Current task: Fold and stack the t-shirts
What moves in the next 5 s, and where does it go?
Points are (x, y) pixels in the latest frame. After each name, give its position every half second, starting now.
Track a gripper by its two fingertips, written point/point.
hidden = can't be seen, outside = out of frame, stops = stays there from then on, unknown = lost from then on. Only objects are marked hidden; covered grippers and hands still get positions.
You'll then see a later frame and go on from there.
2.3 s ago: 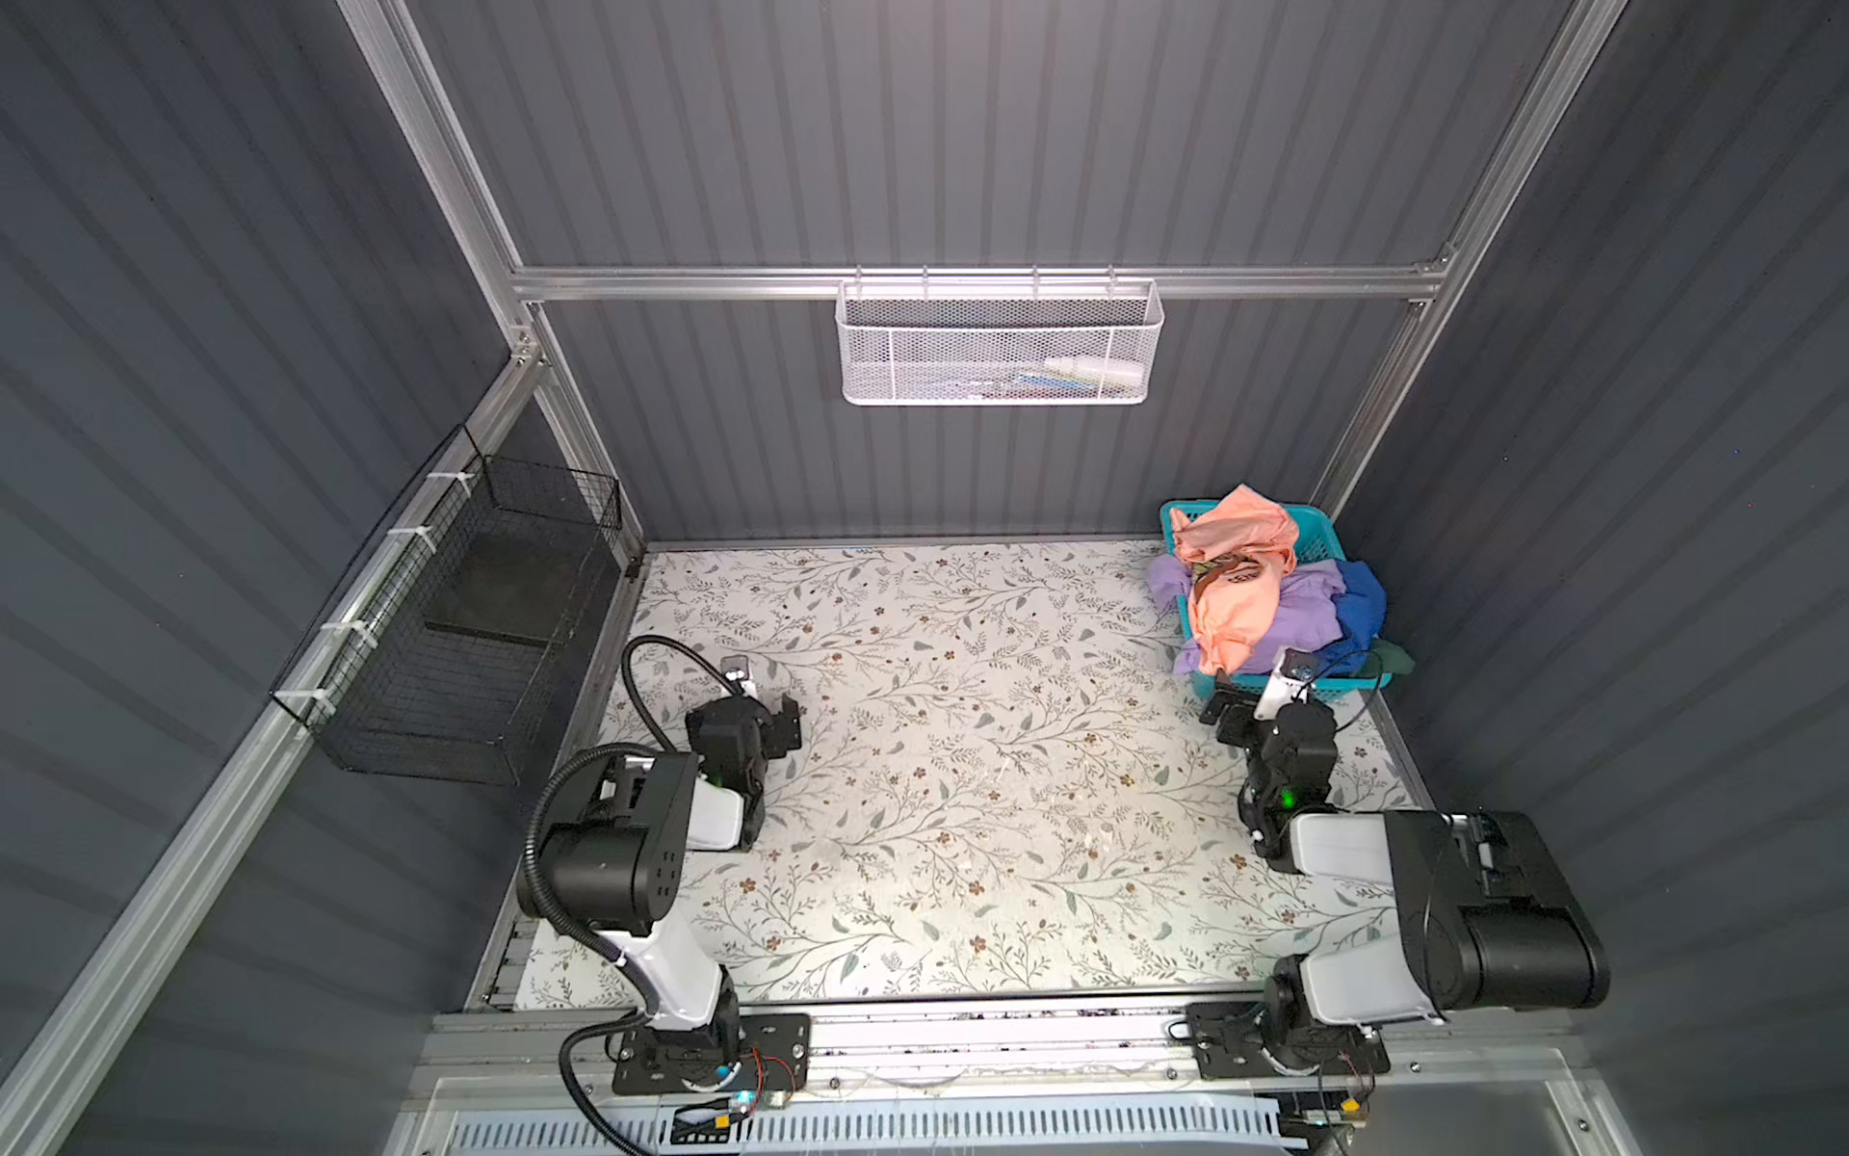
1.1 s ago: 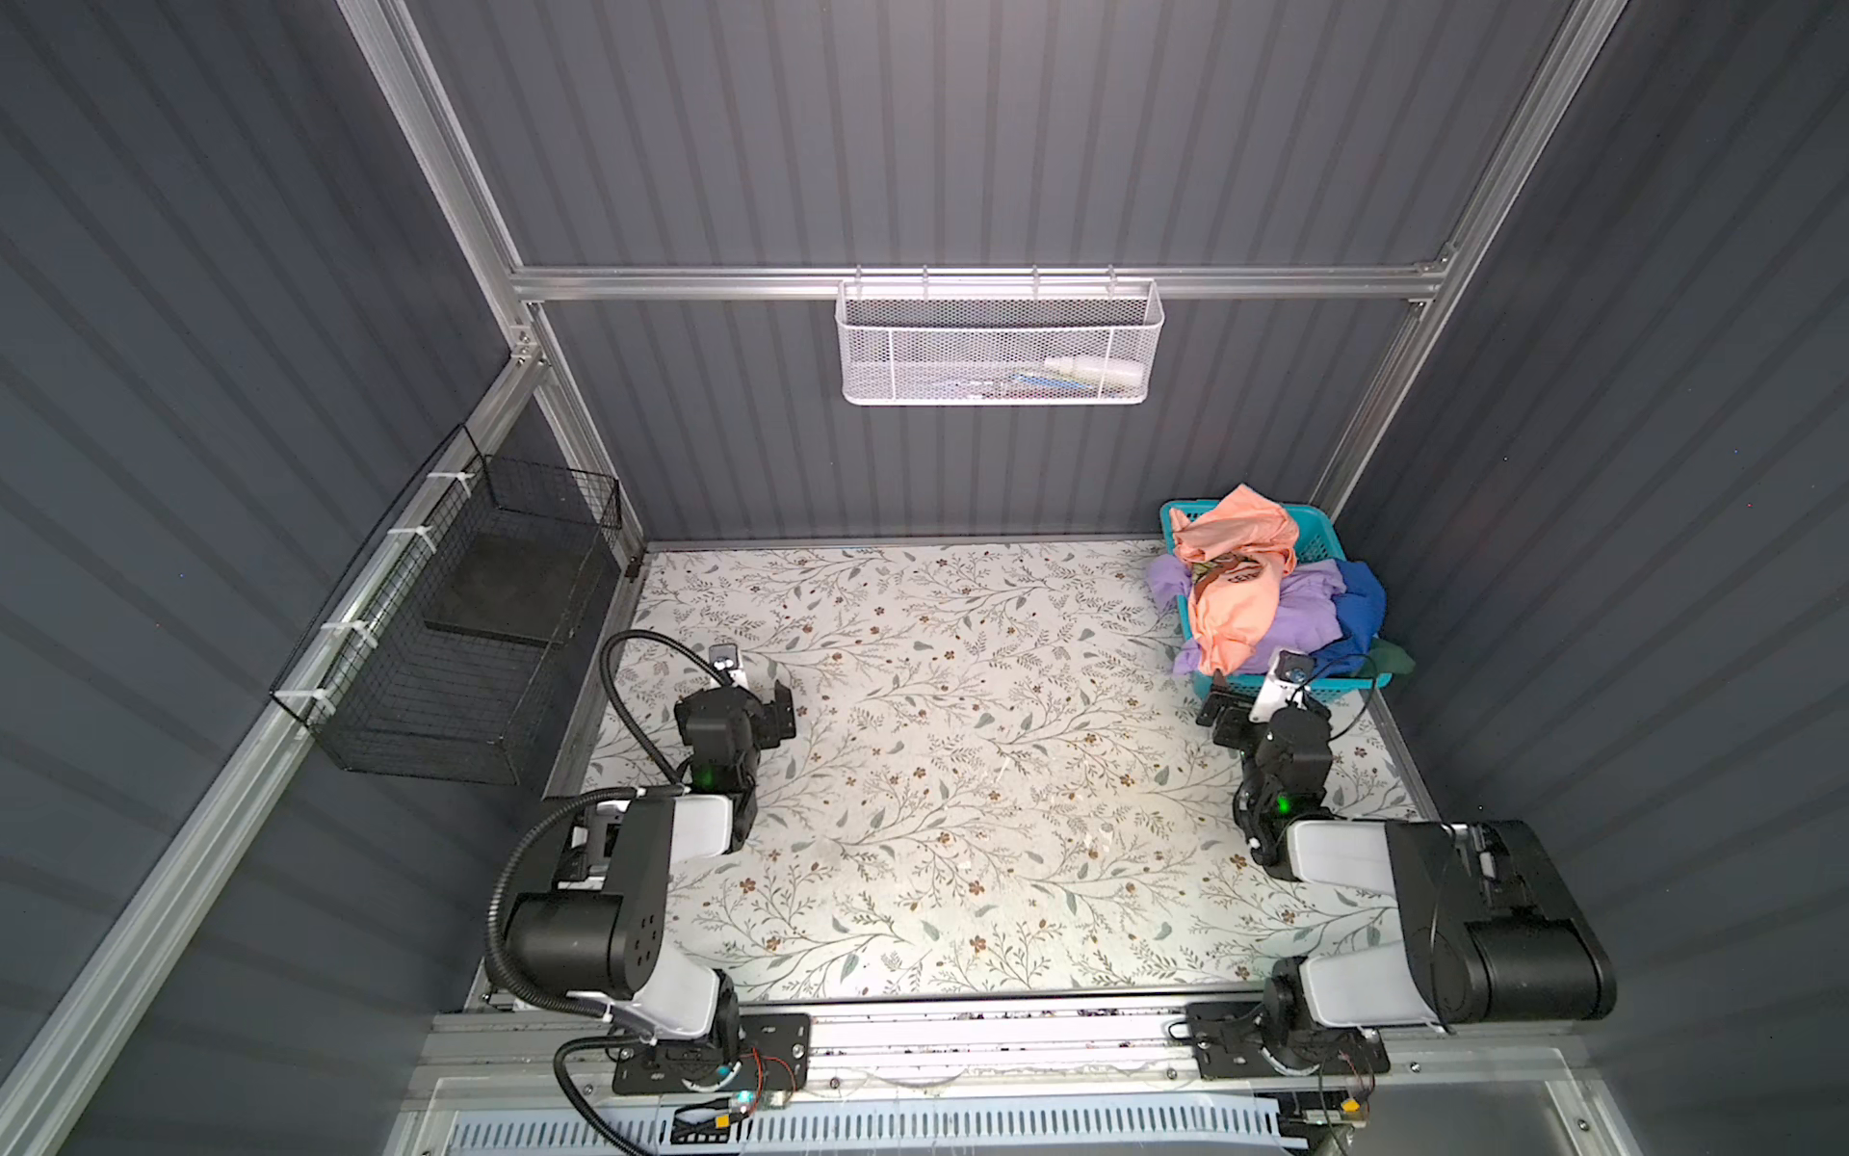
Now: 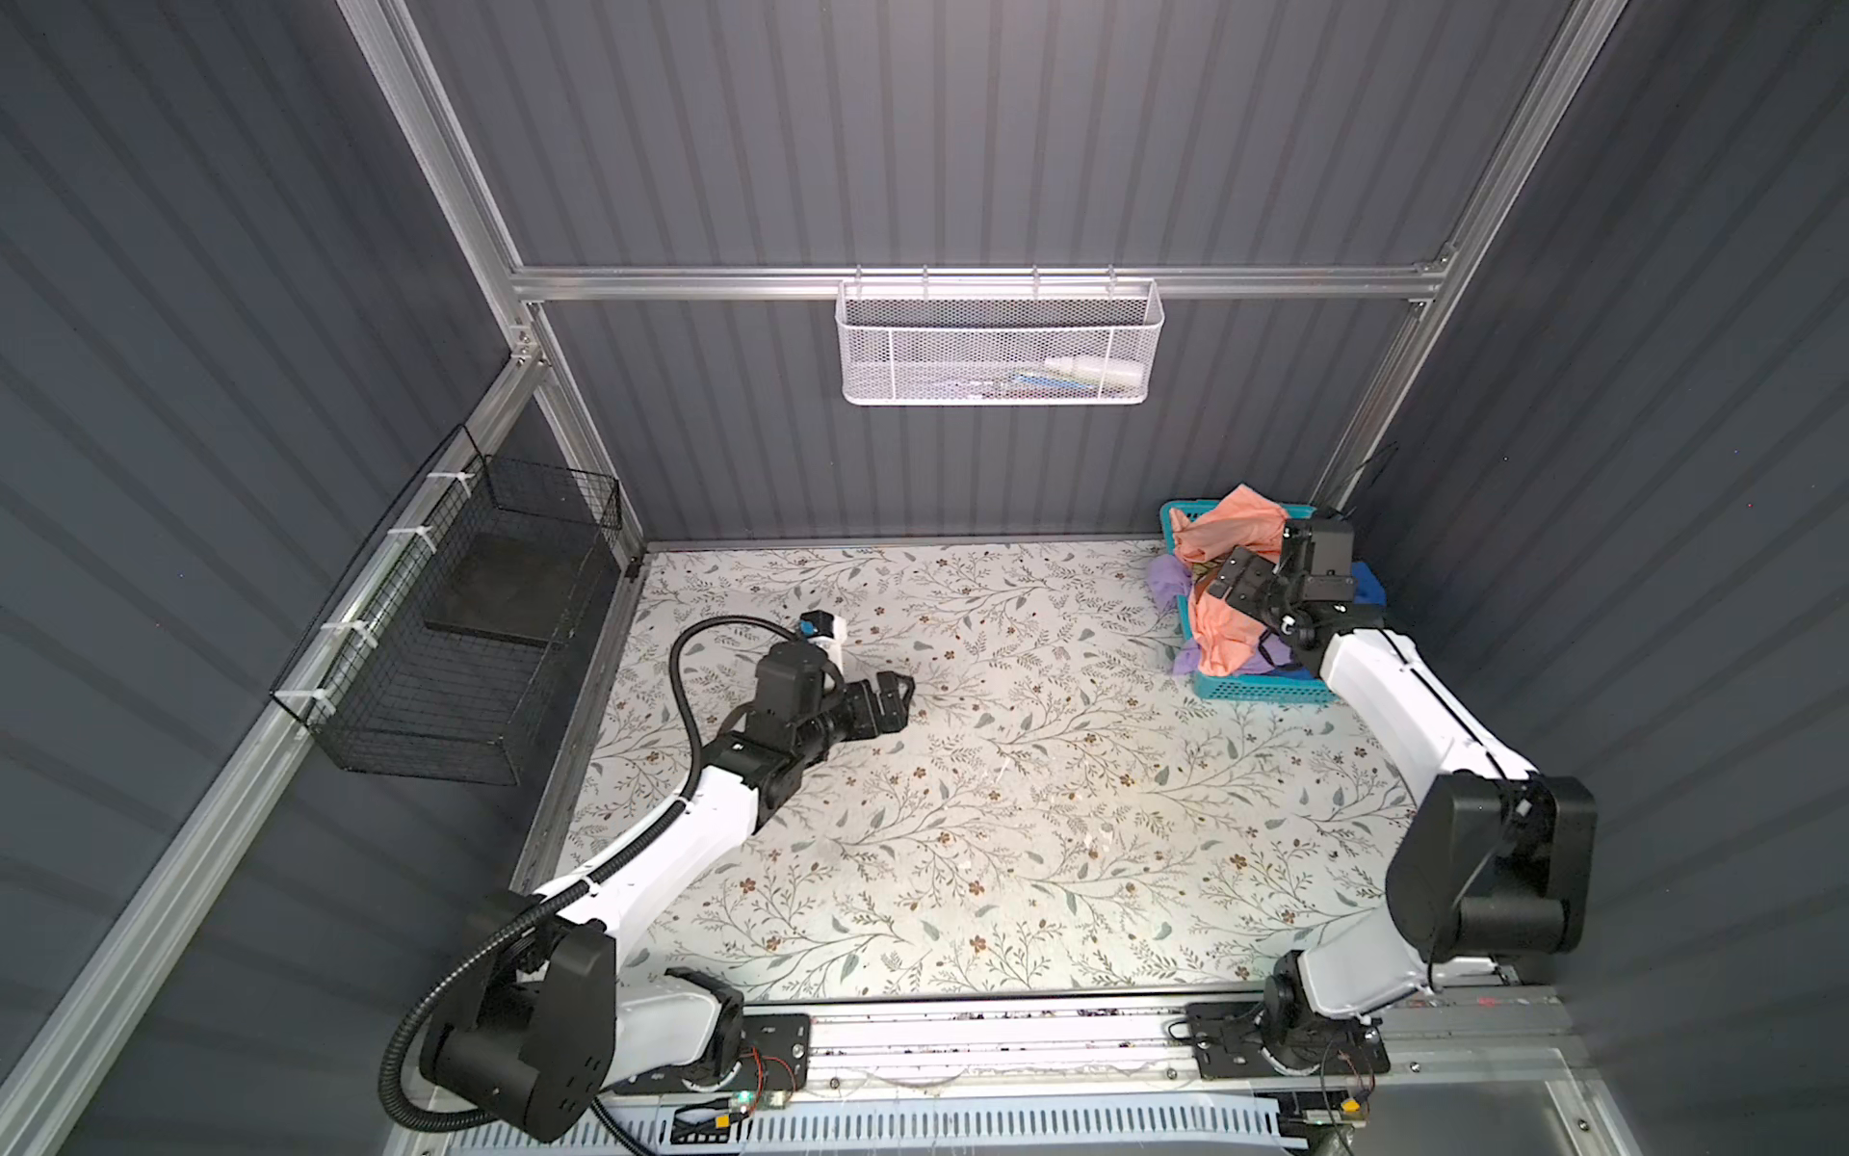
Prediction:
peach t-shirt: (1234, 575) (1234, 575) (1234, 575) (1234, 575) (1232, 573) (1197, 577) (1064, 644) (1003, 732) (1035, 745) (1053, 756) (1063, 763)
robot's left gripper: (854, 694)/(916, 686) (888, 741)/(949, 733) (846, 756)/(911, 742) (849, 756)/(914, 744) (851, 753)/(917, 741) (848, 749)/(914, 736) (796, 737)/(865, 715) (790, 755)/(861, 733) (855, 775)/(919, 765) (901, 777)/(960, 770) (955, 786)/(980, 783)
robot's right gripper: (1223, 568)/(1287, 602) (1230, 595)/(1268, 613) (1268, 572)/(1270, 573) (1245, 560)/(1282, 575) (1226, 606)/(1233, 608) (1195, 520)/(1197, 521) (1002, 565)/(1004, 564) (1002, 629)/(1003, 629) (1131, 693)/(1133, 694) (1163, 736)/(1165, 737) (1172, 753)/(1174, 754)

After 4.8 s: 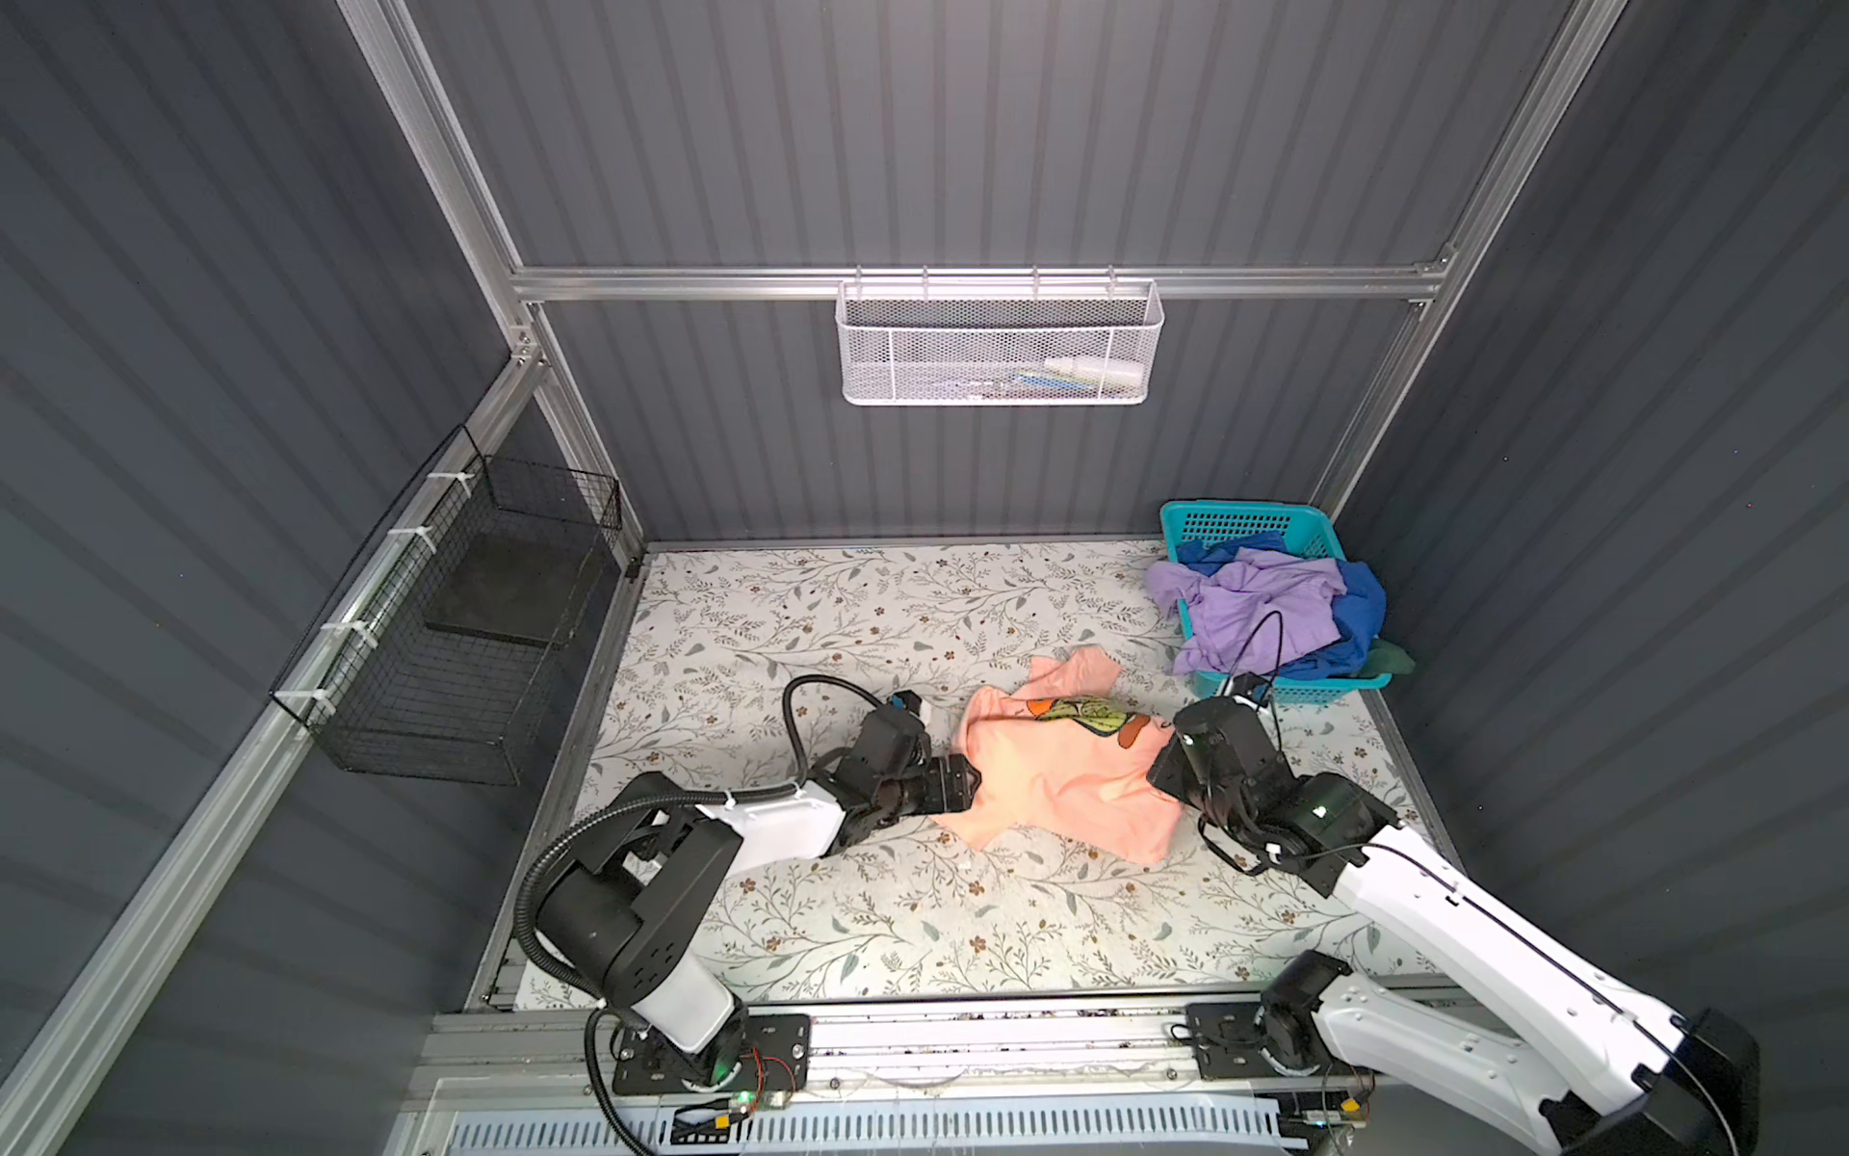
peach t-shirt: (1063, 763) (1050, 745) (993, 661) (958, 621) (926, 679) (957, 736) stops
robot's left gripper: (929, 785)/(981, 780) (955, 768)/(957, 768) (851, 567)/(854, 566) (783, 575)/(786, 575) (731, 503)/(735, 503) (852, 570)/(855, 570) (856, 553)/(927, 563) (795, 726)/(868, 726) (815, 747)/(873, 744) (826, 747)/(872, 740) (848, 739)/(874, 735)
robot's right gripper: (1172, 751)/(1174, 752) (1167, 756)/(1169, 757) (1088, 578)/(1090, 578) (1090, 603)/(1092, 603) (1131, 577)/(1133, 576) (1070, 641)/(1072, 641) (1075, 655)/(1131, 664) (1021, 785)/(1071, 786) (1012, 802)/(1046, 803) (1018, 788)/(1038, 788) (1029, 789)/(1031, 789)

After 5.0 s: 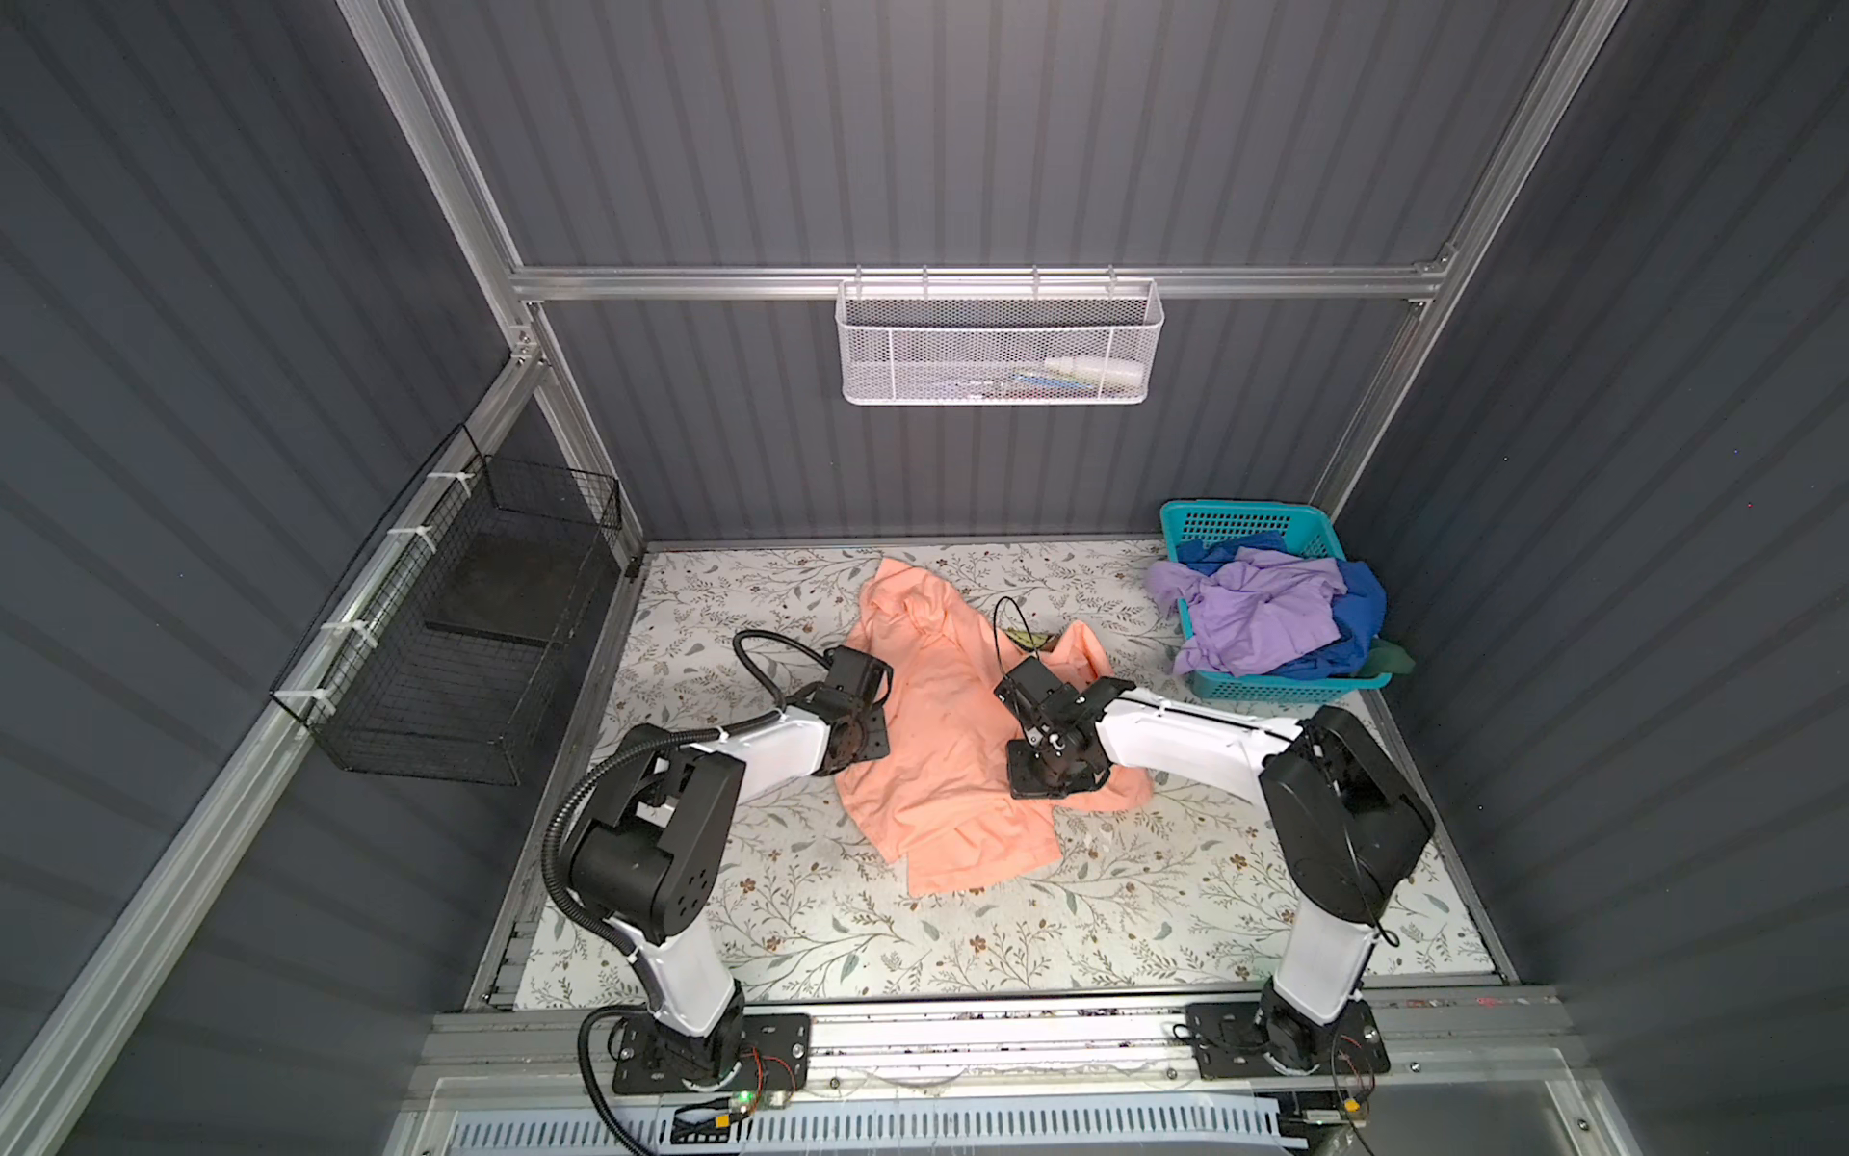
peach t-shirt: (971, 737) (971, 737) (945, 737) (917, 743) (904, 751) (899, 760) (894, 770) (895, 774) (896, 775) (900, 773) (914, 764)
robot's left gripper: (846, 741)/(874, 736) (869, 725)/(871, 724) (821, 717)/(823, 717) (792, 723)/(793, 723) (764, 733)/(765, 732) (705, 752)/(707, 751) (719, 759)/(720, 758) (695, 750)/(751, 706) (760, 738)/(818, 703) (768, 757)/(827, 723) (771, 769)/(829, 737)
robot's right gripper: (1029, 788)/(1031, 788) (1043, 786)/(1044, 786) (1069, 769)/(1070, 769) (1090, 761)/(1091, 761) (1112, 768)/(1113, 768) (1151, 760)/(1153, 761) (1202, 814)/(1204, 814) (1151, 775)/(1186, 791) (996, 734)/(1028, 741) (998, 693)/(1001, 693) (1036, 635)/(1039, 635)

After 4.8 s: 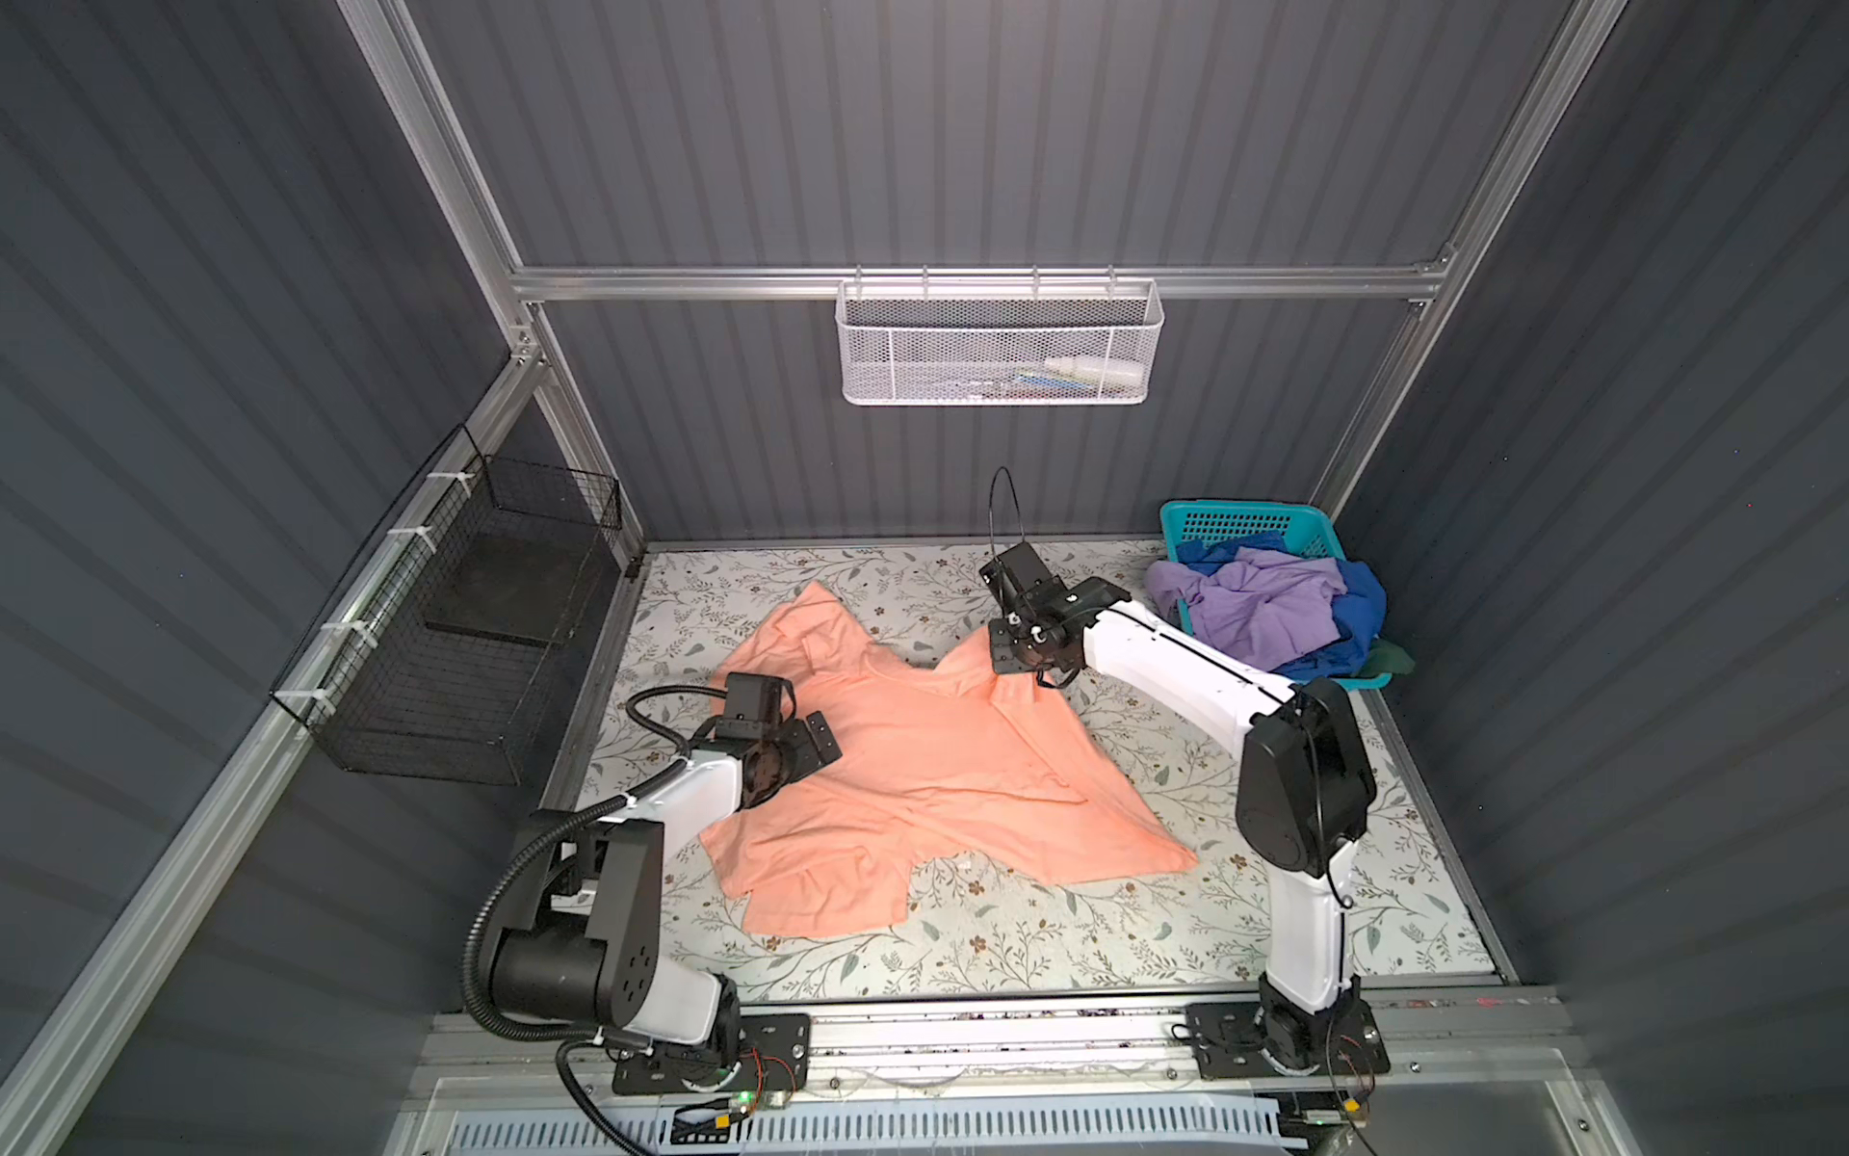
peach t-shirt: (910, 769) (923, 756) (917, 752) (913, 751) (913, 751) (913, 751) (914, 751) (934, 745) (953, 743) stops
robot's left gripper: (772, 775)/(831, 742) (767, 761)/(826, 730) (754, 755)/(816, 729) (741, 743)/(808, 718) (739, 770)/(808, 740) (751, 831)/(817, 796) (756, 842)/(821, 808) (746, 833)/(815, 803) (776, 844)/(846, 823) (806, 885)/(873, 874) (823, 879)/(843, 875)
robot's right gripper: (1016, 650)/(1019, 649) (1067, 618)/(1070, 617) (1082, 604)/(1106, 595) (1085, 646)/(1133, 644) (1027, 704)/(1069, 705) (1038, 670)/(1069, 673) (1073, 649)/(1076, 649) (1138, 636)/(1146, 637) (1110, 622)/(1176, 637) (1082, 688)/(1149, 705) (1088, 694)/(1153, 710)

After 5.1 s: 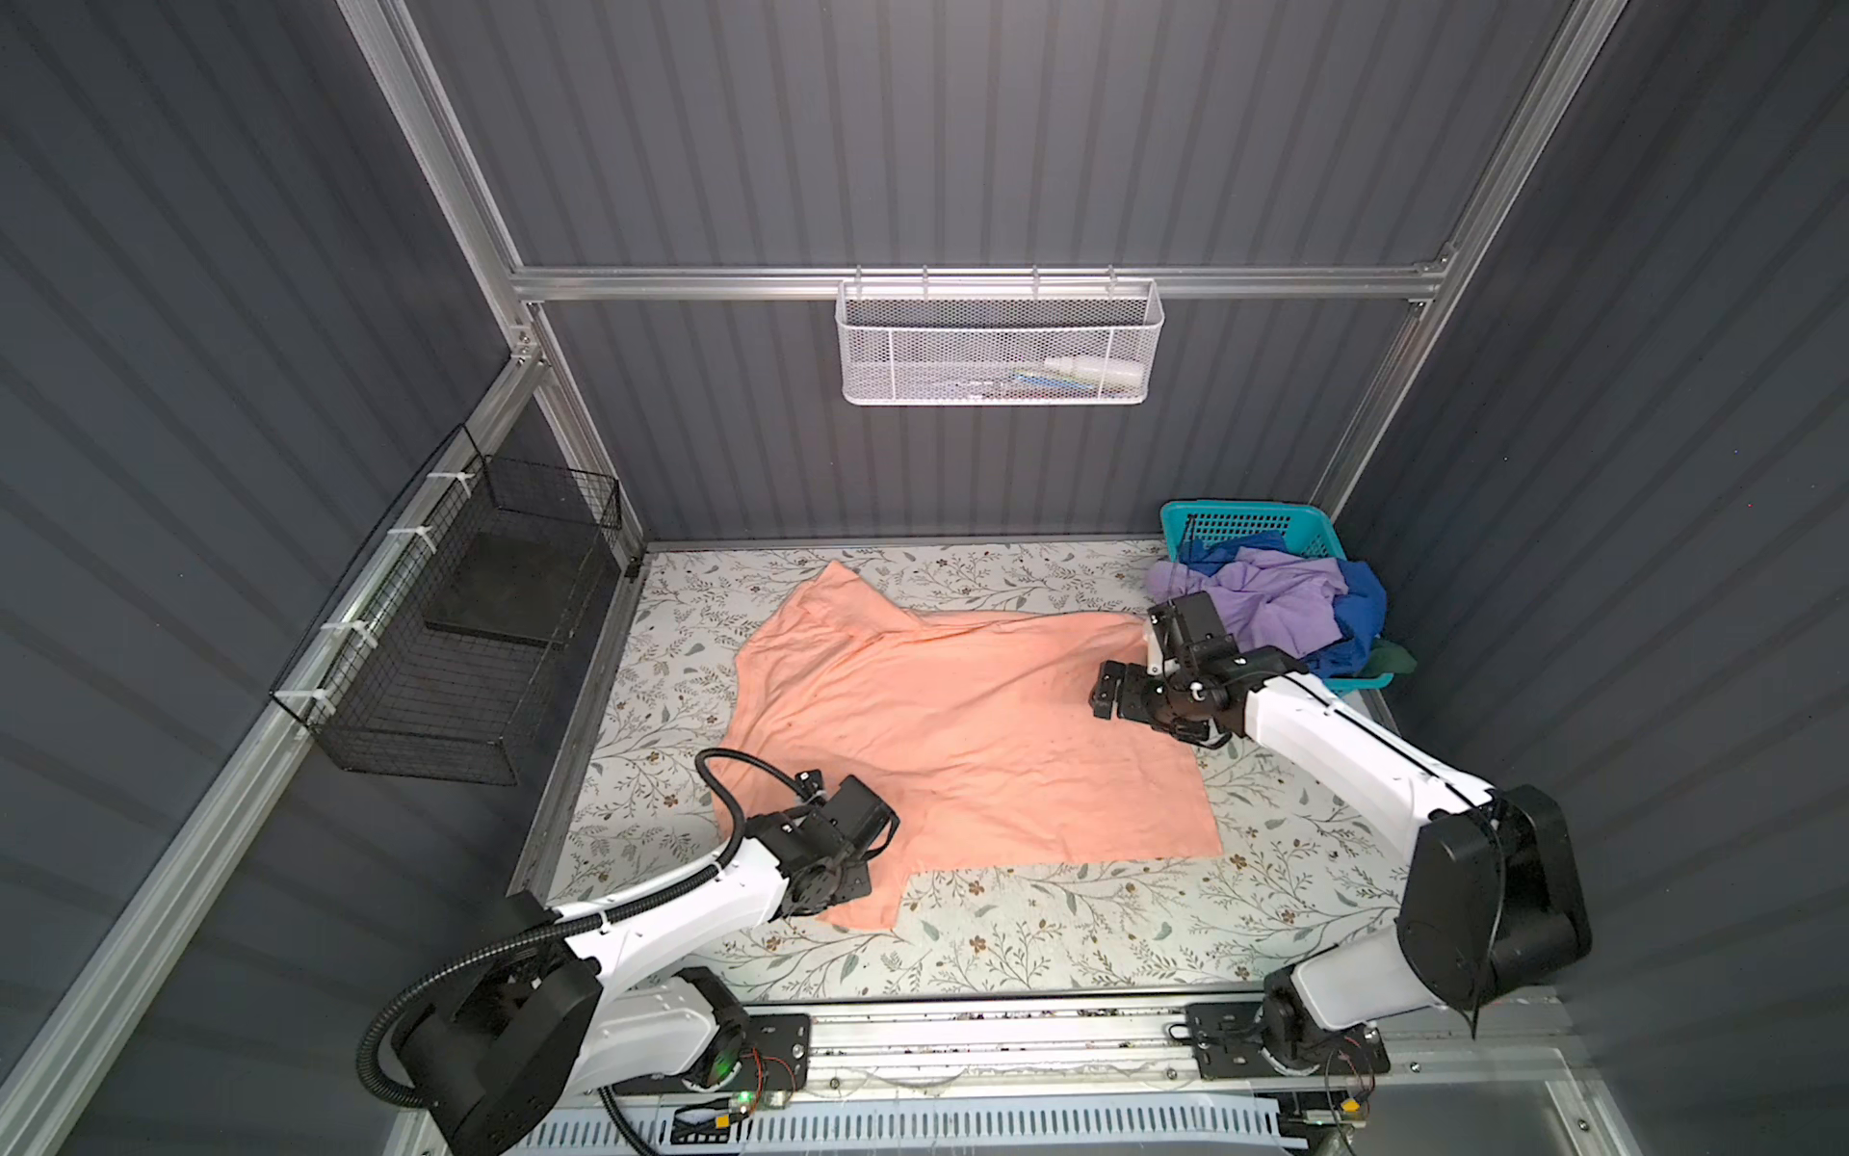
peach t-shirt: (953, 743) (951, 756) (949, 769) (948, 777) stops
robot's left gripper: (831, 879)/(837, 877) (853, 920)/(855, 920) (798, 926)/(853, 911) (818, 749)/(872, 721) (830, 637)/(867, 614) (796, 631)/(833, 610) (795, 626)/(825, 610) (810, 613)/(818, 609) (810, 579)/(811, 579) (819, 574)/(821, 573) (832, 637)/(834, 636)
robot's right gripper: (1092, 699)/(1158, 715) (1097, 707)/(1161, 725) (1098, 720)/(1162, 738) (1100, 713)/(1163, 732) (1084, 665)/(1148, 681) (1087, 686)/(1150, 705) (1098, 715)/(1162, 738) (1101, 720)/(1164, 744) (1082, 673)/(1144, 696) (1066, 627)/(1127, 645) (1066, 614)/(1120, 627)

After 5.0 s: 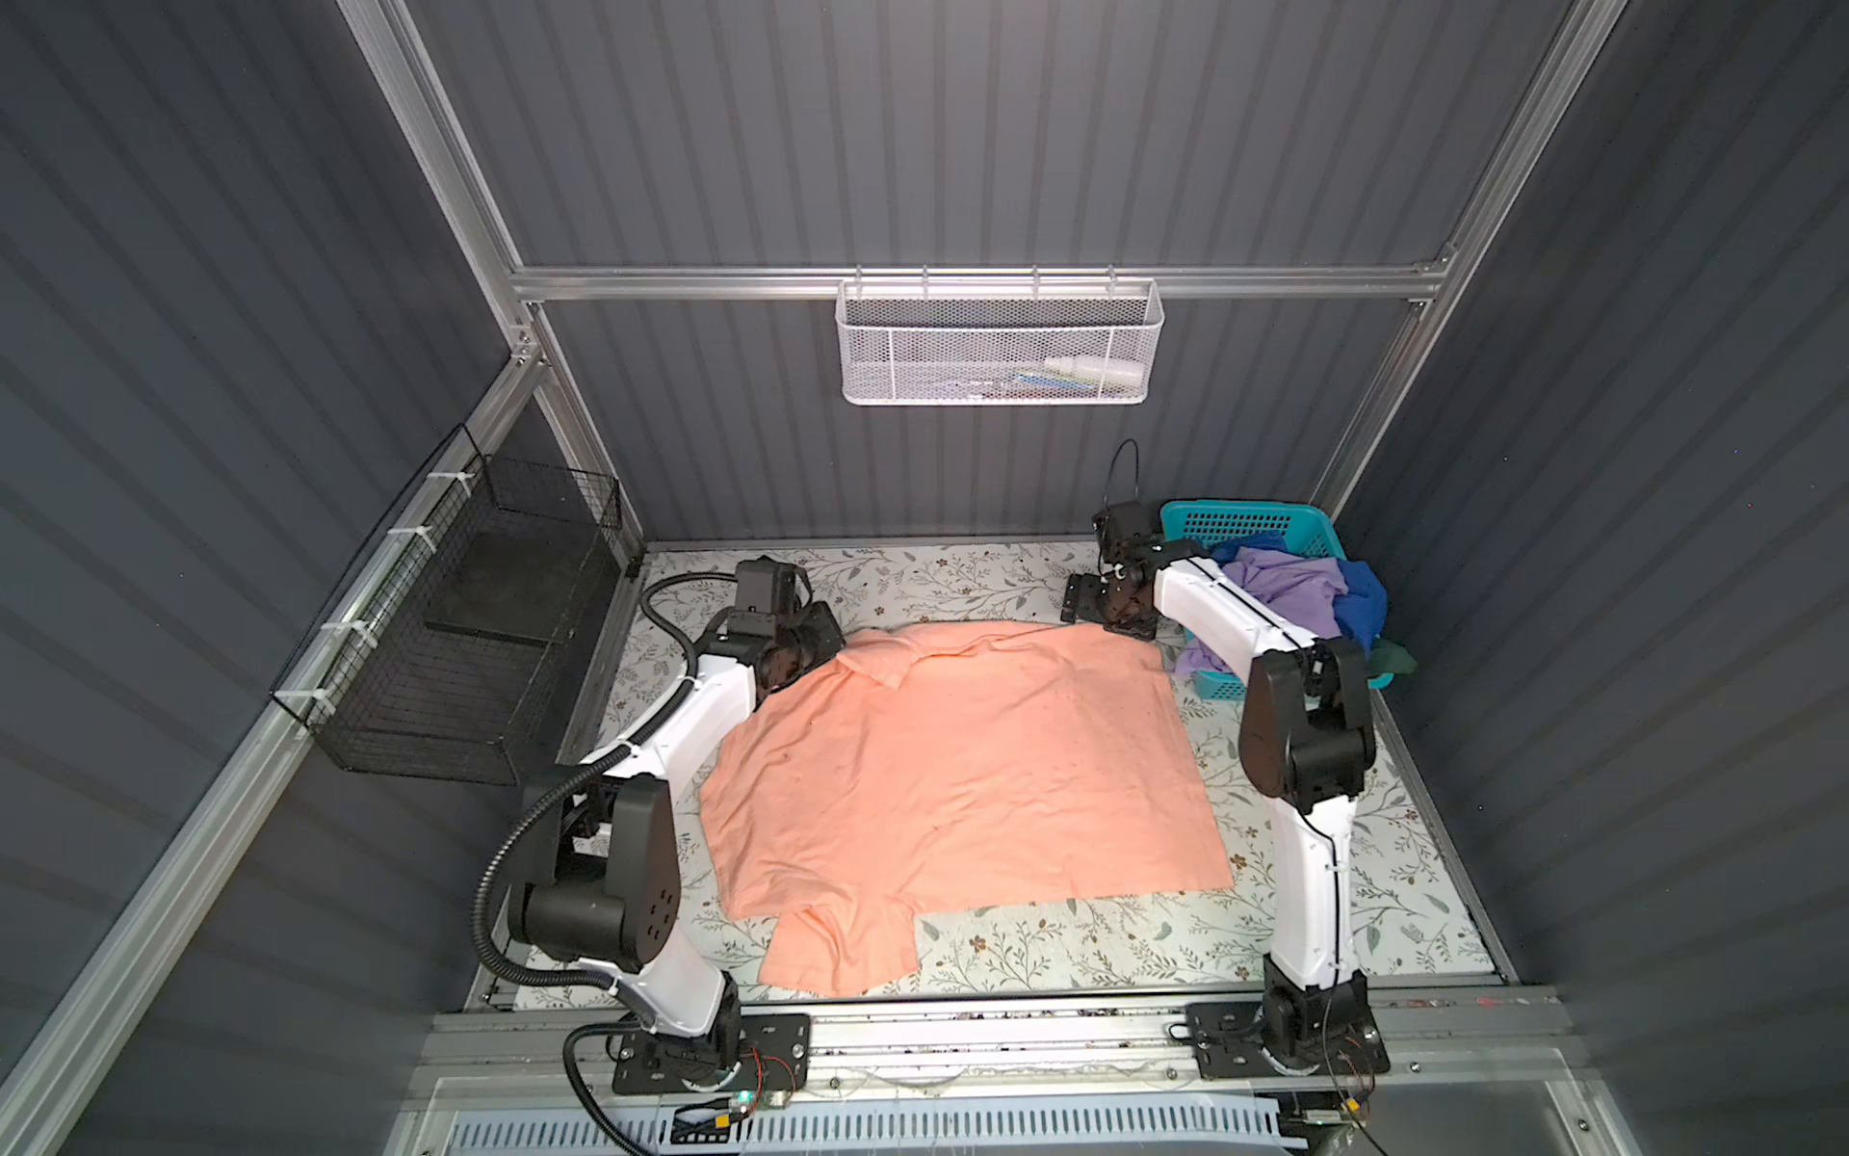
robot's left gripper: (832, 637)/(834, 636) (838, 654)/(839, 654) (841, 653)/(842, 652) (837, 664)/(838, 663) (824, 684)/(825, 683) (823, 693)/(824, 692) (823, 696)/(824, 695) (819, 679)/(820, 678) (818, 681)/(820, 680) (820, 683)/(821, 682) (818, 656)/(819, 655)
robot's right gripper: (1066, 614)/(1120, 627) (1071, 636)/(1110, 643) (1078, 644)/(1089, 646) (1103, 659)/(1104, 659) (1085, 711)/(1104, 713) (1077, 632)/(1112, 637) (1060, 659)/(1094, 664) (1070, 686)/(1109, 690) (1098, 704)/(1141, 708) (1111, 706)/(1120, 706) (1104, 647)/(1107, 647)

